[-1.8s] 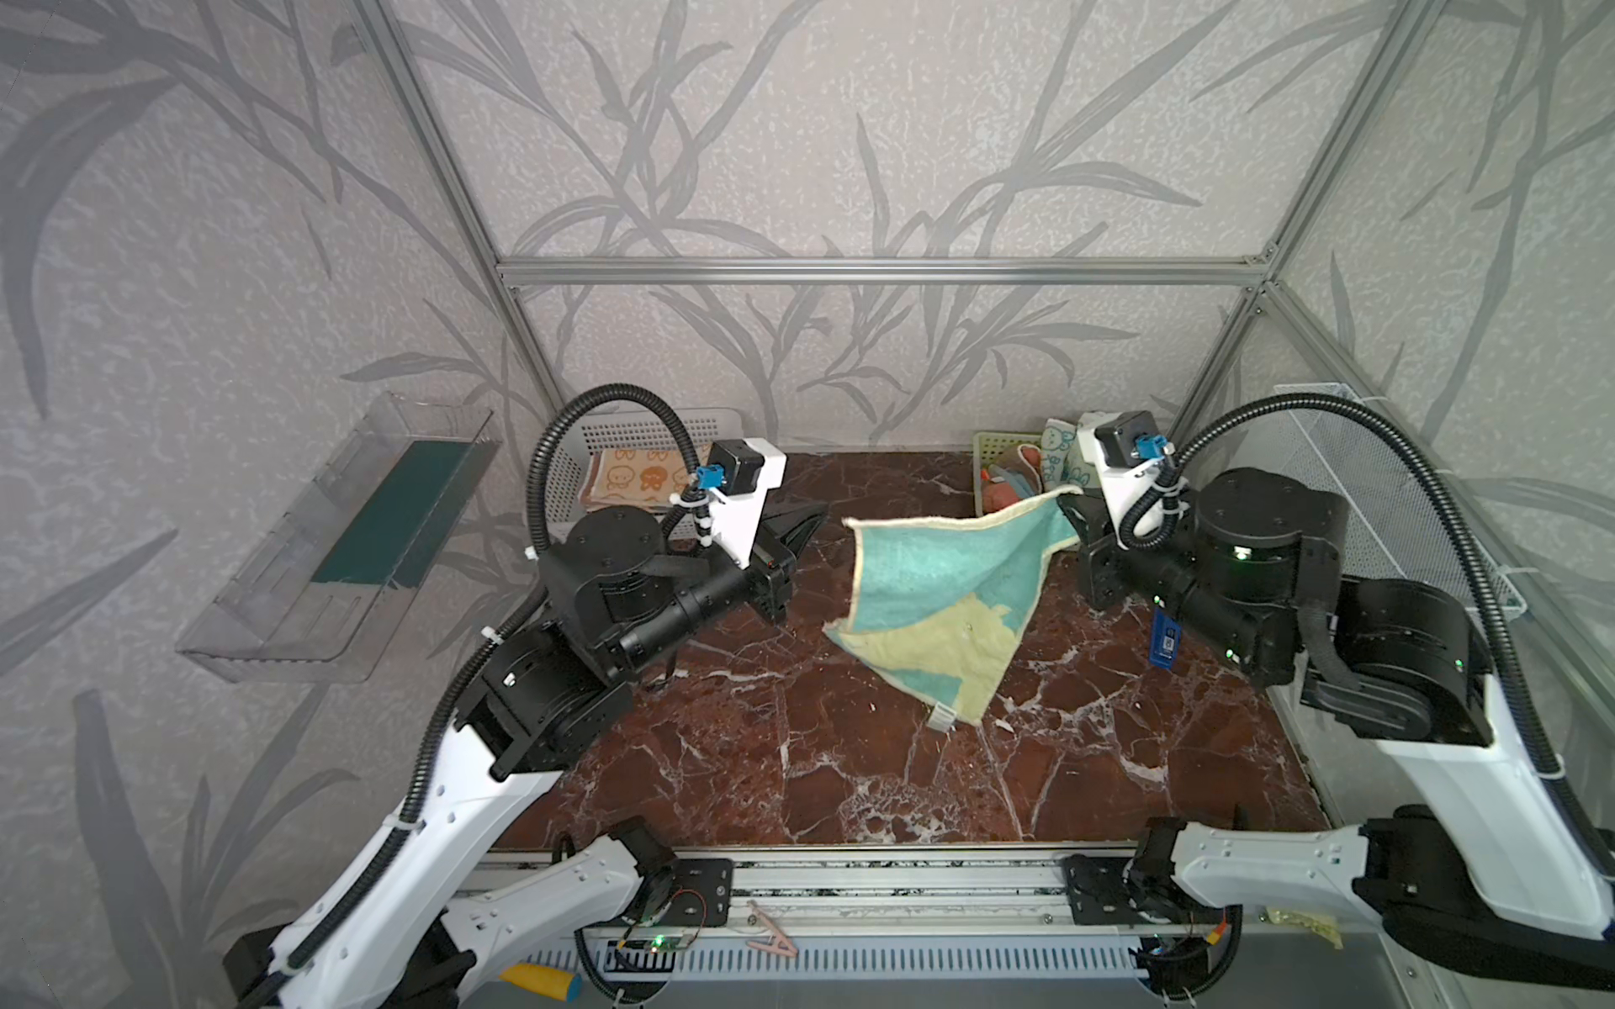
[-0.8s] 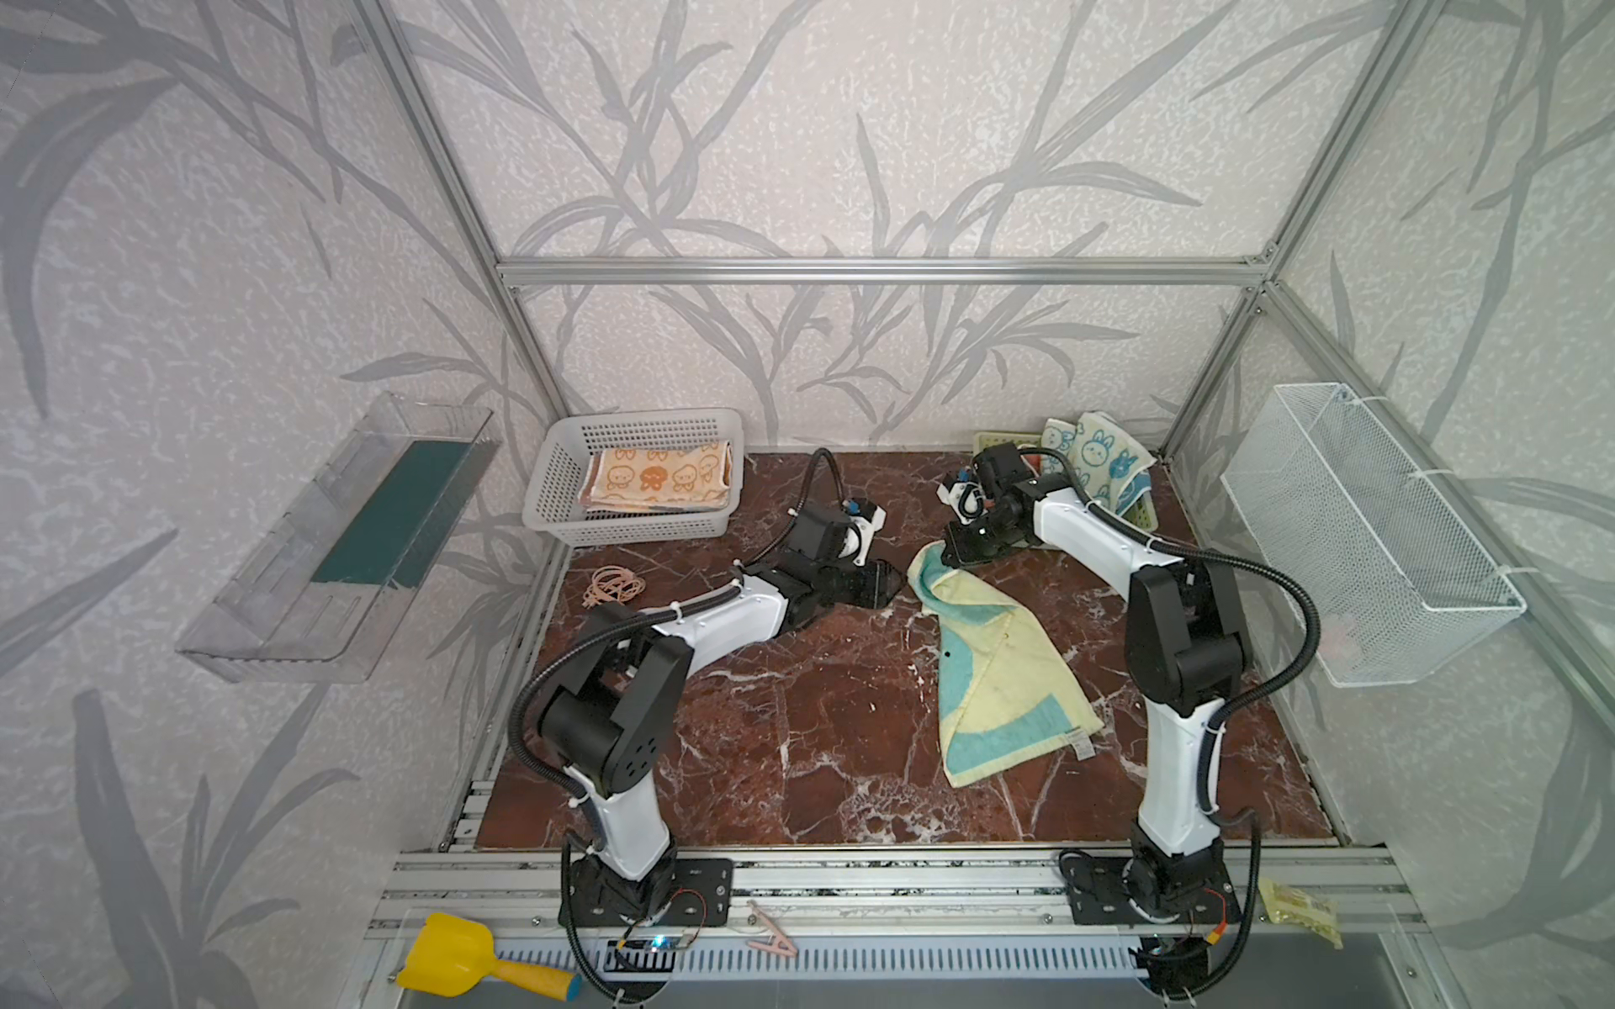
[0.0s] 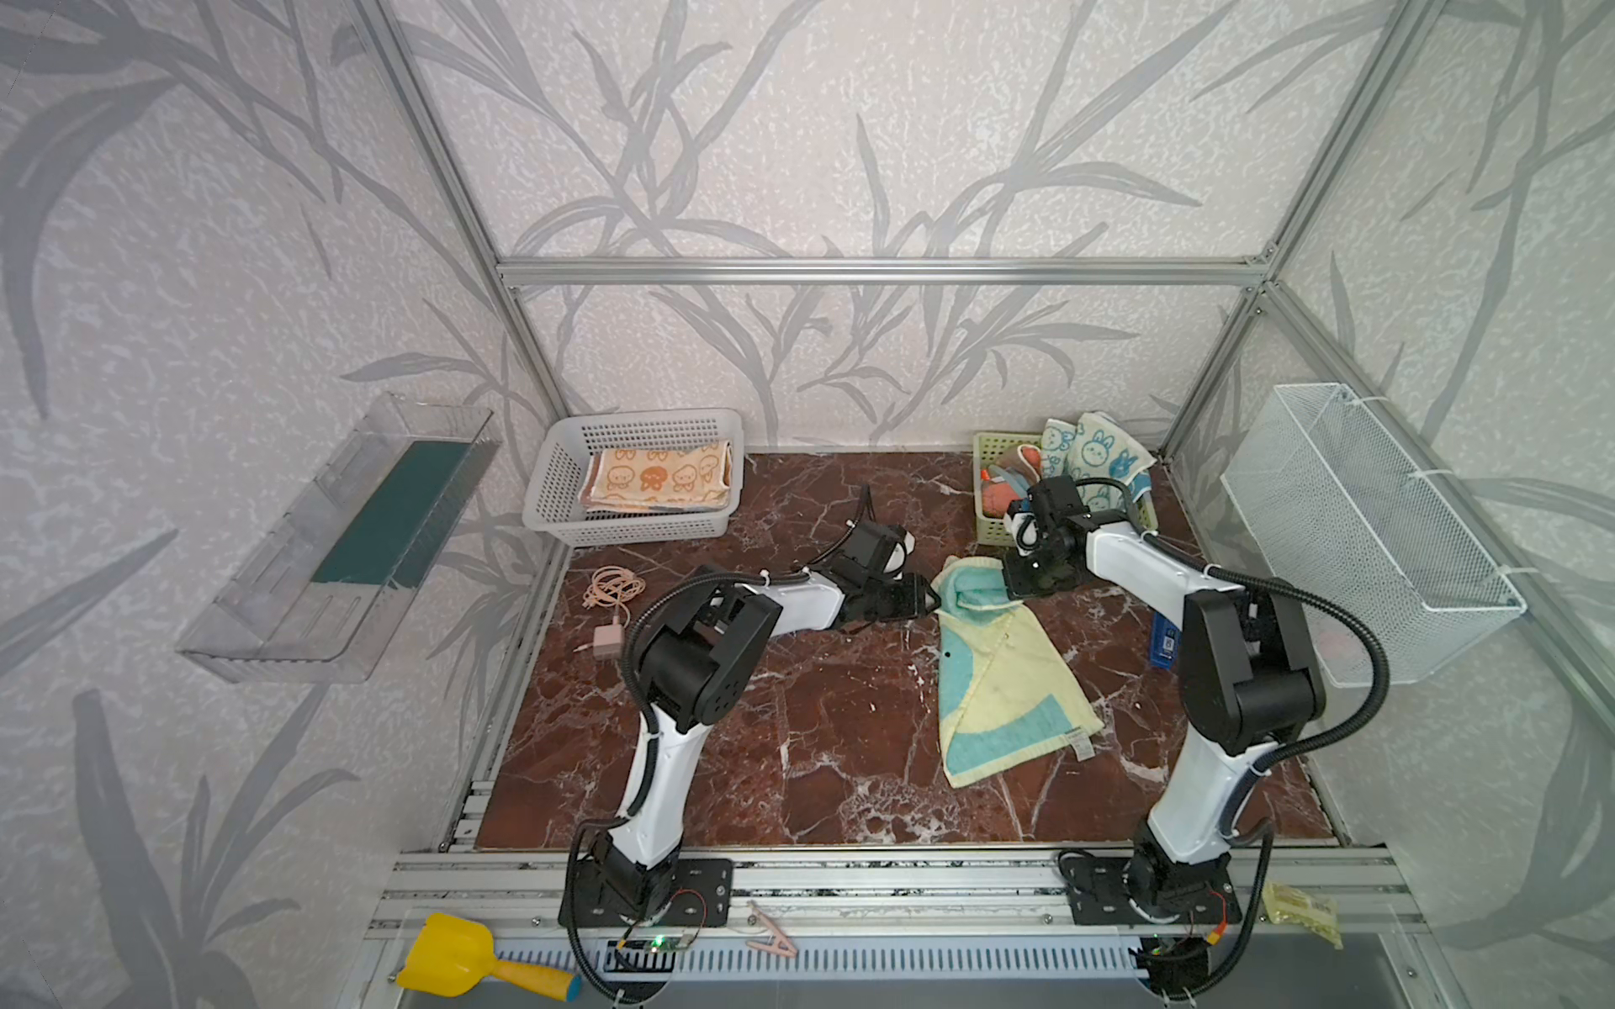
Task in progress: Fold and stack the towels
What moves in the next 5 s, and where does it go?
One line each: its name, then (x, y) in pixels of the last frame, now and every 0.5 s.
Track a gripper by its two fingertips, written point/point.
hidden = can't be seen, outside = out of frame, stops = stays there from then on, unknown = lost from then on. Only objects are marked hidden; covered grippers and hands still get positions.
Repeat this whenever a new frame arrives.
teal and yellow towel: (1004, 676) (1004, 676) (929, 595) (883, 638) (868, 691) (868, 690) (868, 689) (894, 638) (919, 608) (889, 613) (872, 589)
robot's left gripper: (922, 606)/(942, 604) (948, 606)/(948, 606) (915, 536)/(915, 536) (857, 585)/(857, 585) (859, 635)/(868, 636) (871, 616)/(888, 617) (884, 613)/(885, 613) (859, 537)/(859, 537) (824, 533)/(824, 533) (802, 474)/(802, 474) (796, 472)/(796, 472)
robot's right gripper: (1010, 588)/(1012, 588) (1016, 584)/(1018, 583) (1062, 522)/(1063, 521) (1010, 571)/(1011, 571) (977, 628)/(978, 628) (979, 624)/(980, 624) (981, 621)/(982, 621) (1009, 544)/(1011, 543) (1030, 535)/(1032, 534) (951, 480)/(953, 480) (905, 478)/(906, 477)

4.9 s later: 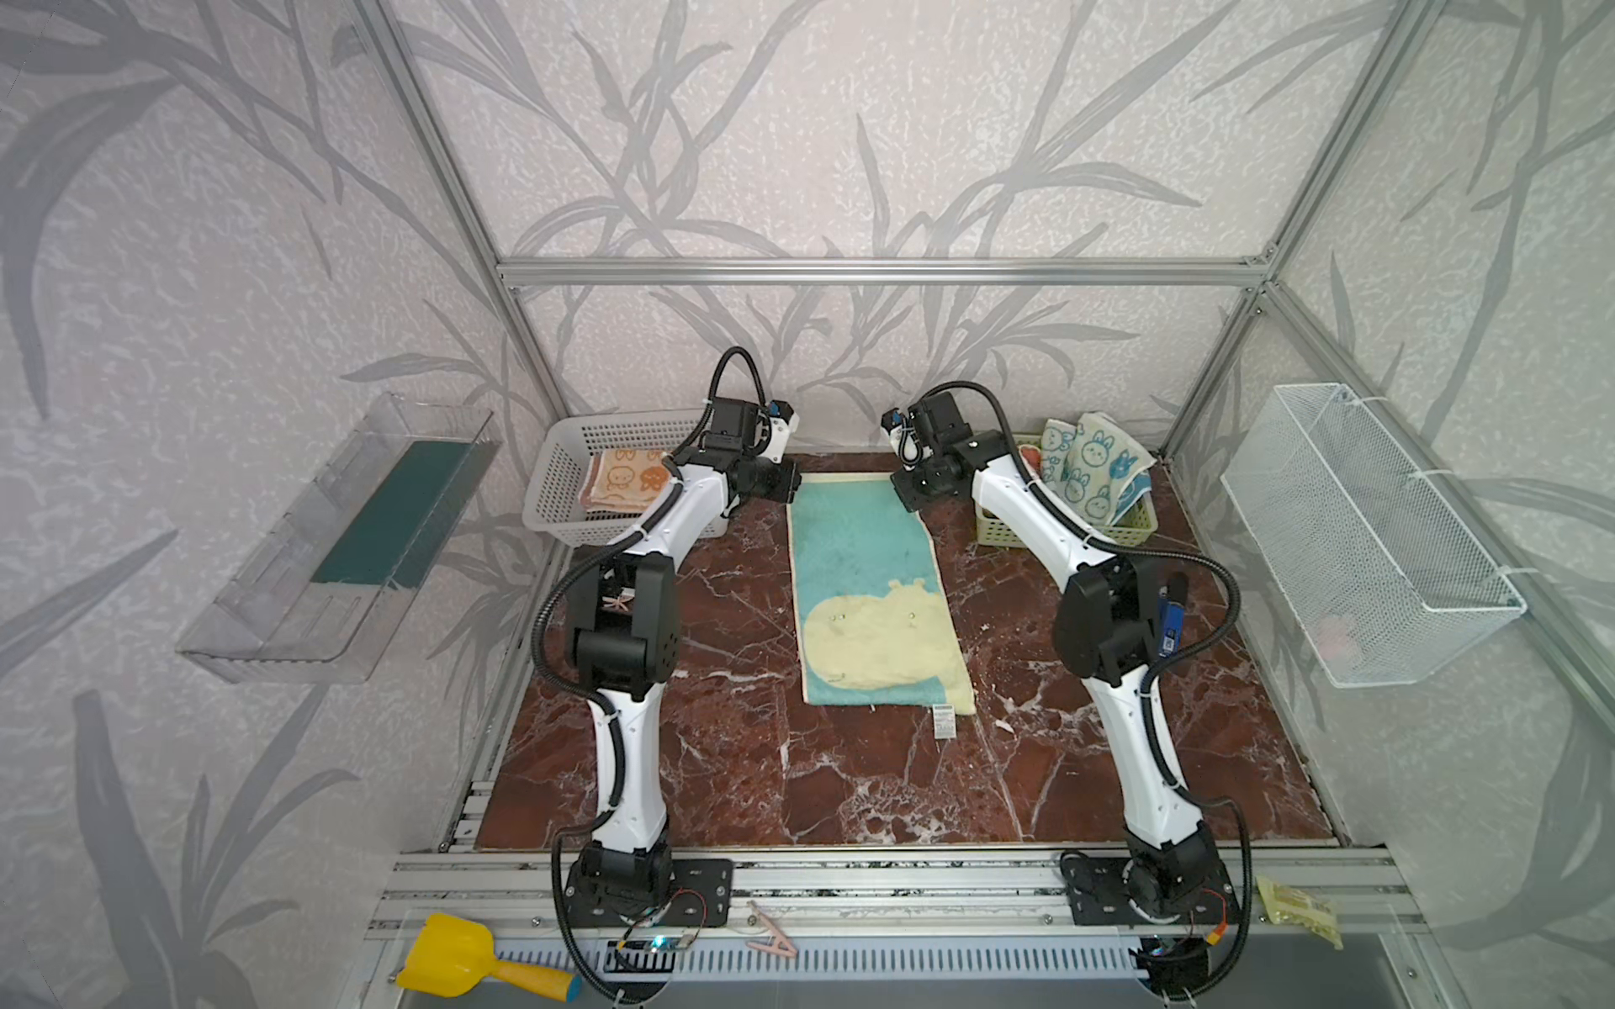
teal and yellow towel: (873, 593) (872, 563) (877, 554) (886, 609) (871, 601) (862, 602) (865, 620) (867, 636) (867, 645) stops
robot's left gripper: (798, 477)/(798, 477) (797, 444)/(797, 444) (794, 456)/(794, 456) (795, 448)/(795, 448) (788, 477)/(788, 477) (790, 500)/(790, 500) (791, 524)/(791, 524) (804, 609)/(804, 609) (802, 623)/(802, 623) (799, 644)/(799, 644) (800, 652)/(800, 652)
robot's right gripper: (907, 483)/(909, 482) (915, 458)/(917, 458) (991, 458)/(993, 456) (968, 459)/(969, 457) (898, 482)/(899, 481) (909, 510)/(910, 510) (919, 522)/(920, 522) (933, 605)/(934, 604) (933, 630)/(934, 629) (929, 648)/(930, 648) (934, 671)/(935, 670)

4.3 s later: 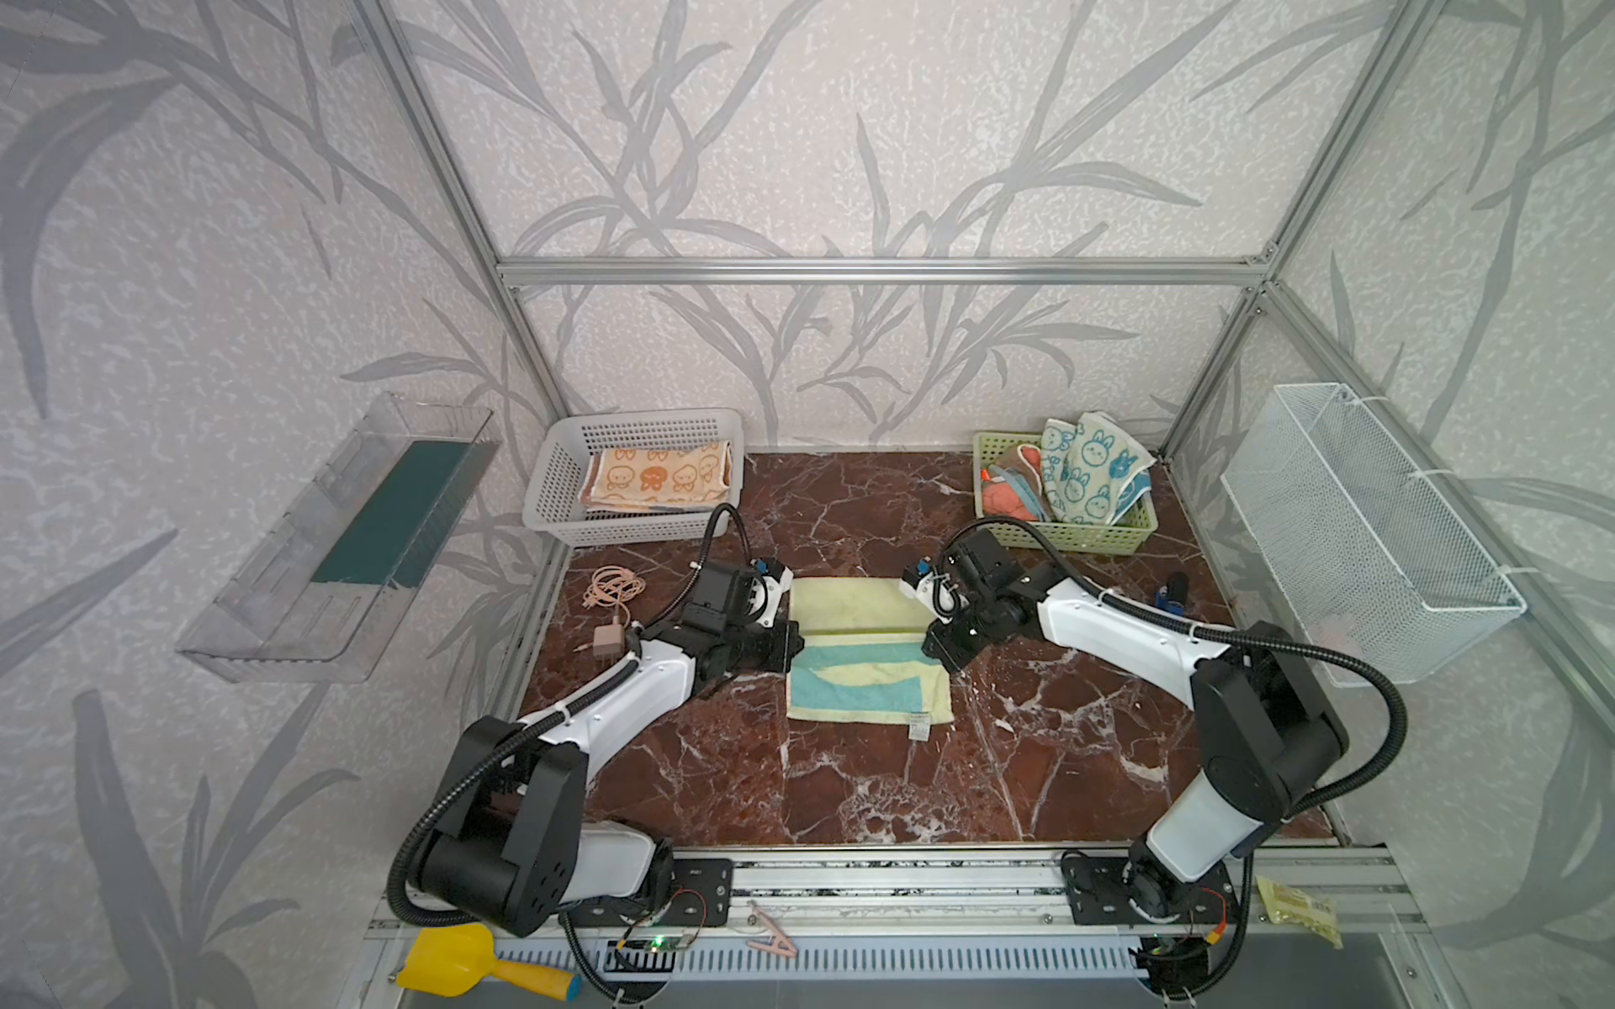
robot's left gripper: (799, 643)/(799, 643) (798, 635)/(798, 635) (759, 676)/(777, 674) (781, 647)/(799, 647) (807, 657)/(838, 660) (791, 721)/(823, 729) (771, 654)/(807, 652) (771, 602)/(800, 591) (792, 598)/(813, 589) (804, 591)/(804, 591) (787, 569)/(787, 569)
robot's right gripper: (929, 651)/(930, 650) (931, 646)/(933, 645) (944, 695)/(963, 683) (945, 686)/(966, 677) (917, 669)/(942, 662) (923, 739)/(948, 730) (923, 634)/(949, 628) (924, 593)/(951, 591) (918, 585)/(942, 584) (928, 595)/(929, 595) (941, 568)/(942, 567)

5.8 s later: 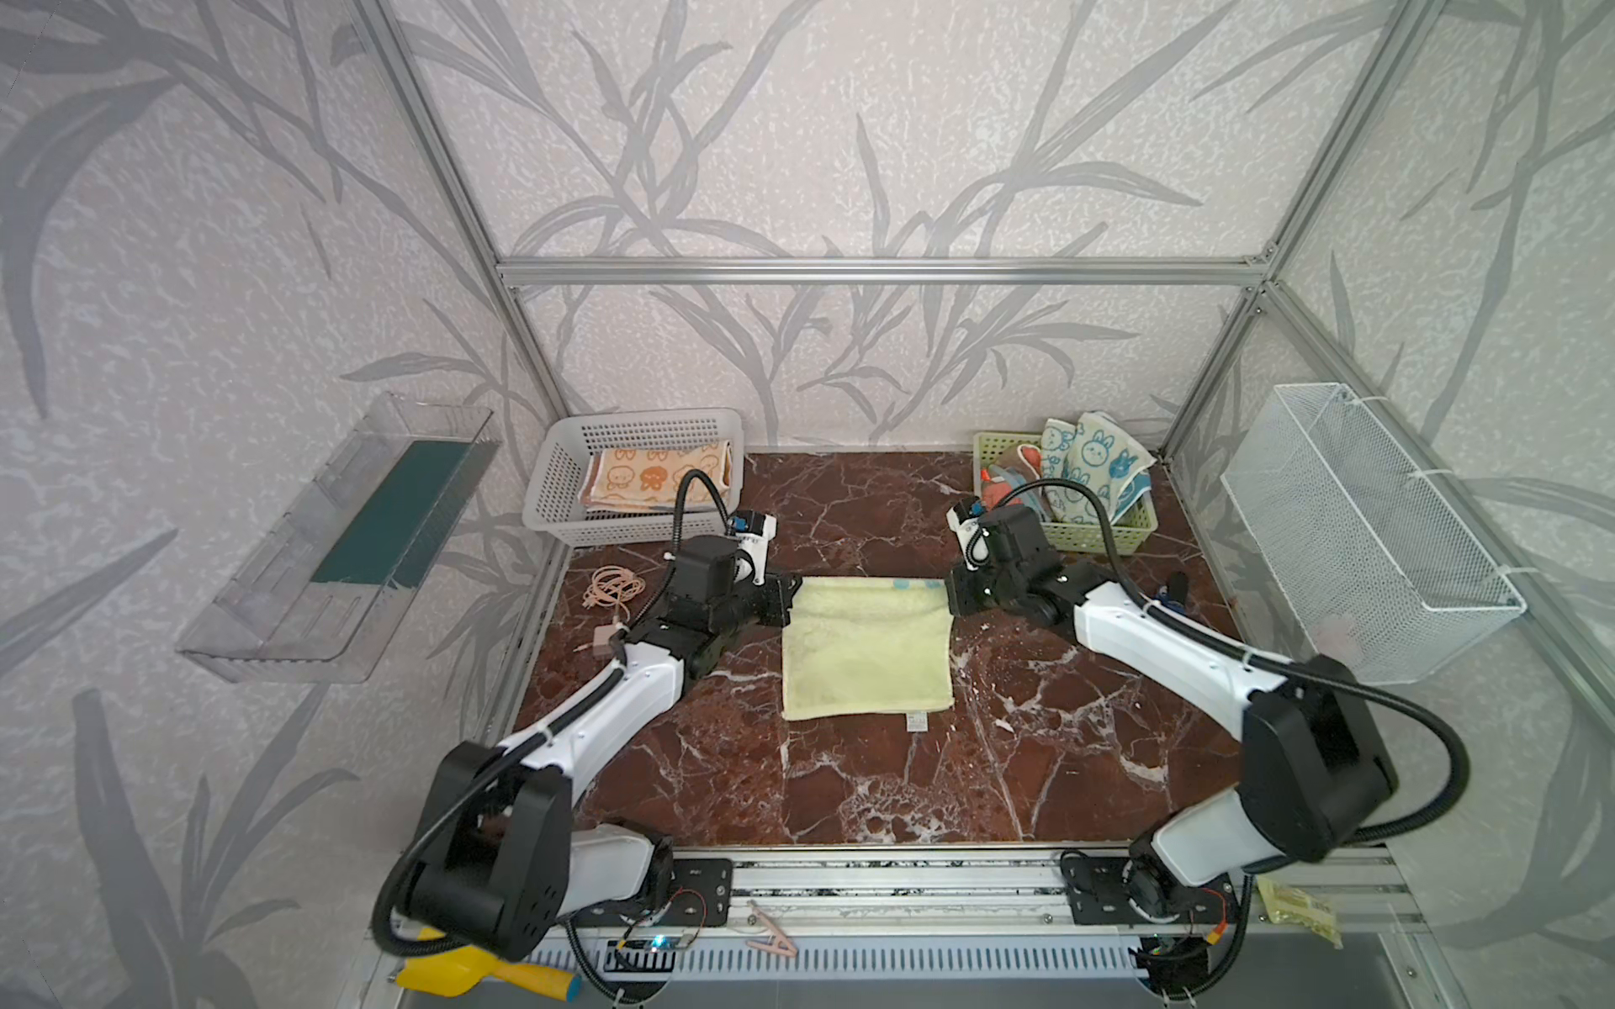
teal and yellow towel: (865, 646) (864, 644) (862, 642) (860, 640) (860, 638) (857, 638) (854, 635) (860, 621) (806, 515) (717, 457) (683, 462)
robot's left gripper: (798, 578)/(798, 578) (798, 541)/(798, 541) (791, 589)/(791, 589) (778, 621)/(790, 620) (767, 615)/(784, 614) (755, 638)/(789, 628) (783, 659)/(812, 644) (802, 609)/(803, 609) (768, 474)/(768, 474) (672, 428)/(672, 428) (625, 442)/(625, 442)
robot's right gripper: (949, 579)/(950, 578) (927, 544)/(928, 544) (933, 585)/(934, 584) (931, 622)/(937, 619) (931, 622)/(952, 614) (902, 667)/(923, 657) (904, 668)/(924, 658) (919, 636)/(944, 623) (946, 622)/(974, 610) (943, 601)/(971, 589) (929, 583)/(956, 571)

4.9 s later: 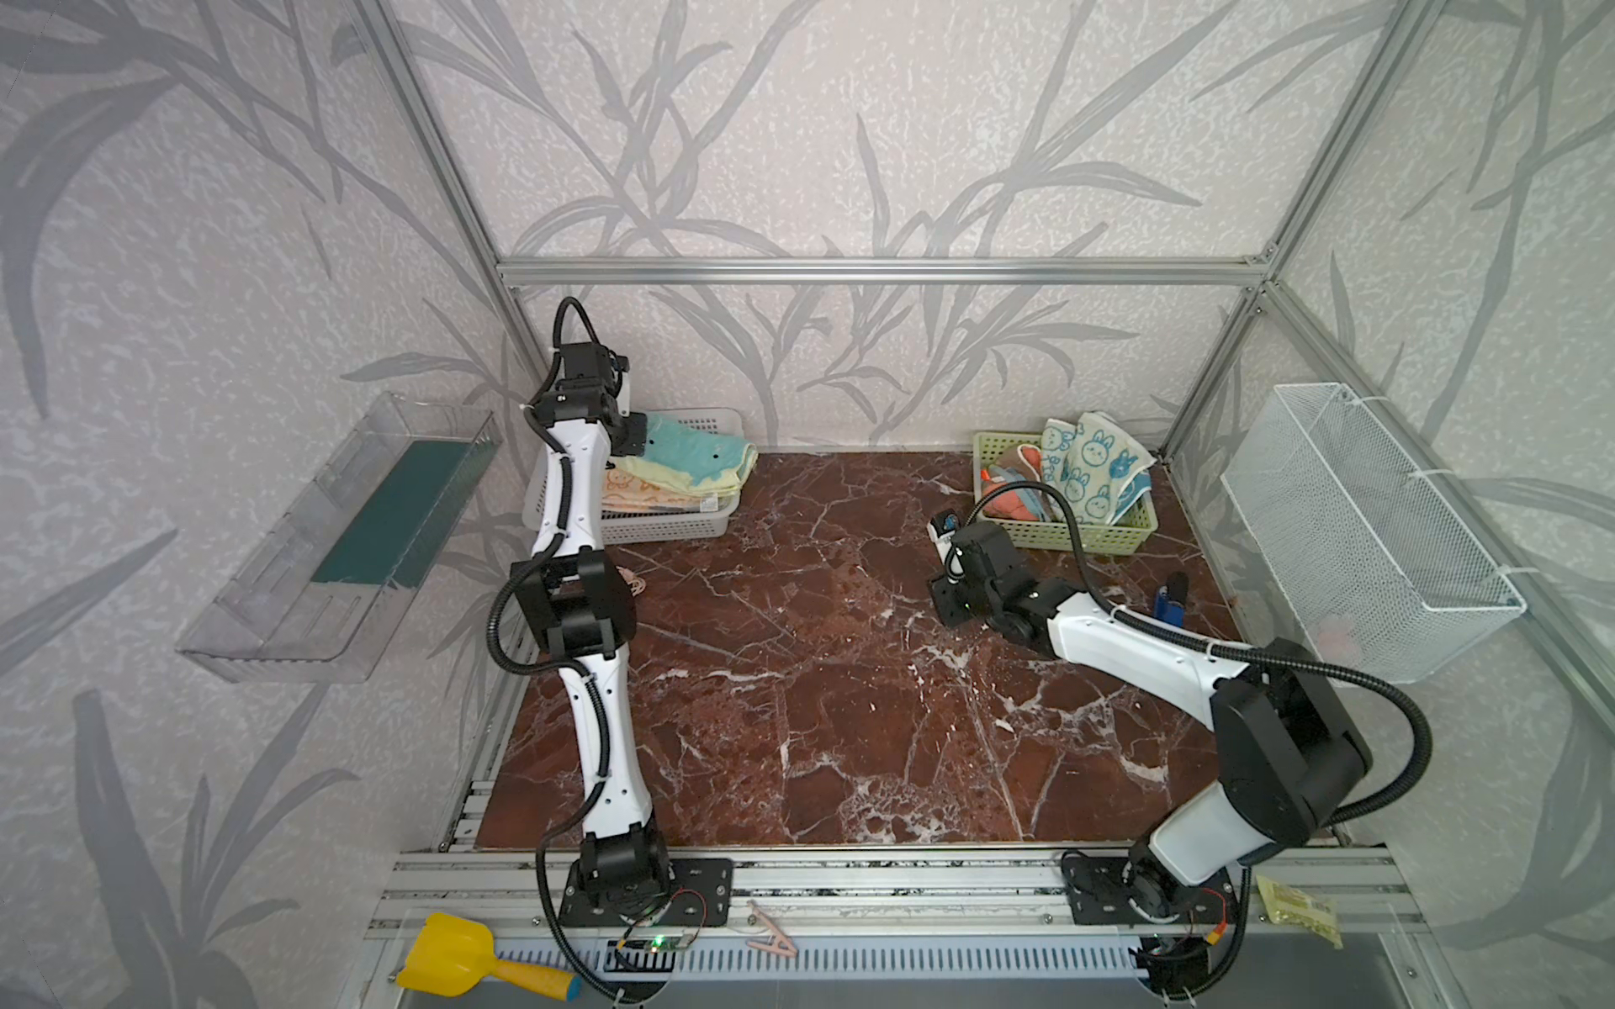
teal and yellow towel: (686, 459) (664, 479) (657, 482) stops
orange towel with brown bear: (1014, 484) (1014, 484) (1014, 484) (1014, 484) (1014, 486) (1014, 468) (937, 523) (881, 666) stops
robot's left gripper: (626, 438)/(626, 438) (610, 471)/(610, 471) (573, 468)/(609, 471) (672, 401)/(707, 411) (790, 440)/(820, 453) (770, 451)/(802, 462) (747, 484)/(783, 489) (801, 604)/(831, 608) (846, 612)/(870, 616) (854, 659)/(877, 665) (811, 689)/(835, 696)
robot's right gripper: (930, 586)/(958, 574) (926, 572)/(954, 560) (935, 561)/(964, 549) (1005, 490)/(1037, 485) (1015, 503)/(1028, 501) (1024, 446)/(1026, 446) (938, 516)/(963, 500) (952, 621)/(980, 612) (958, 666)/(984, 662) (947, 680)/(973, 677) (960, 673)/(961, 673)

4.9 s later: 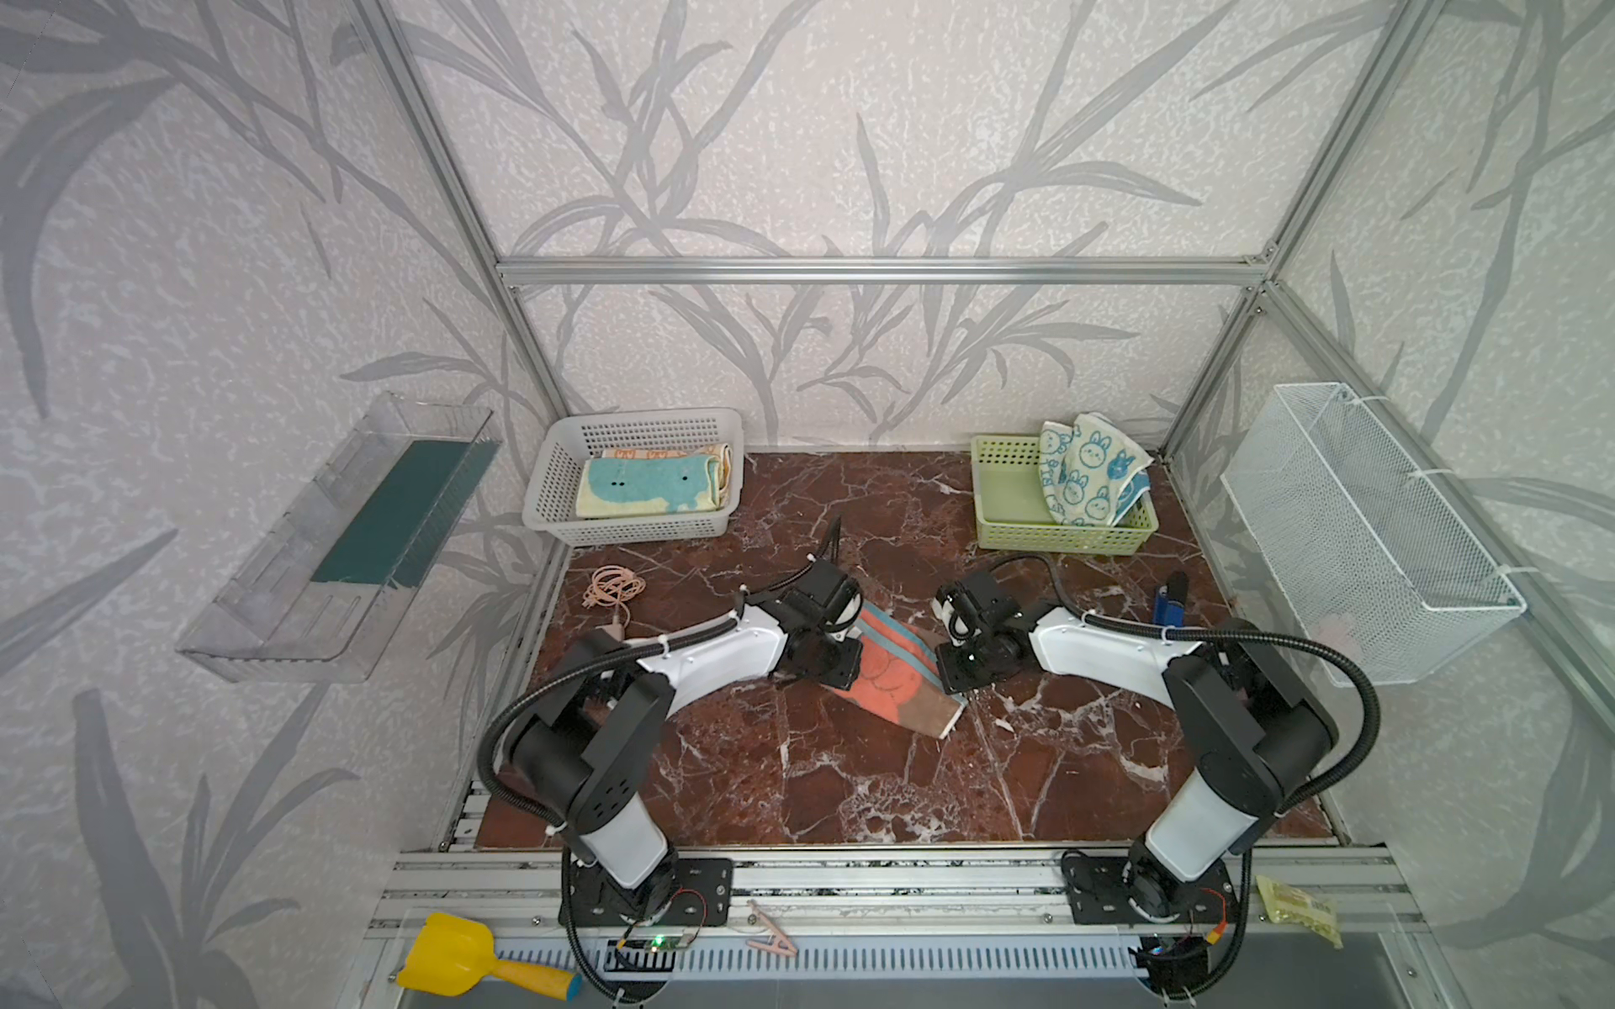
orange towel with brown bear: (881, 666) (889, 666) (893, 666) (894, 667) (898, 667) (906, 655) (908, 613) (897, 603) (886, 593) (883, 633) (883, 635)
robot's left gripper: (835, 669)/(858, 676) (786, 682)/(813, 687) (847, 580)/(878, 583) (858, 600)/(889, 603) (879, 611)/(889, 611) (863, 566)/(863, 566) (823, 520)/(823, 520) (774, 500)/(774, 500) (740, 442)/(740, 442) (798, 479)/(798, 479) (806, 471)/(806, 471)
robot's right gripper: (947, 677)/(948, 677) (965, 661)/(966, 660) (967, 664)/(969, 663) (969, 670)/(970, 670) (969, 672)/(970, 671) (988, 633)/(990, 632) (989, 583)/(991, 582) (1017, 533)/(1019, 532) (1030, 441)/(1032, 440) (945, 472)/(946, 471) (907, 471)/(907, 471)

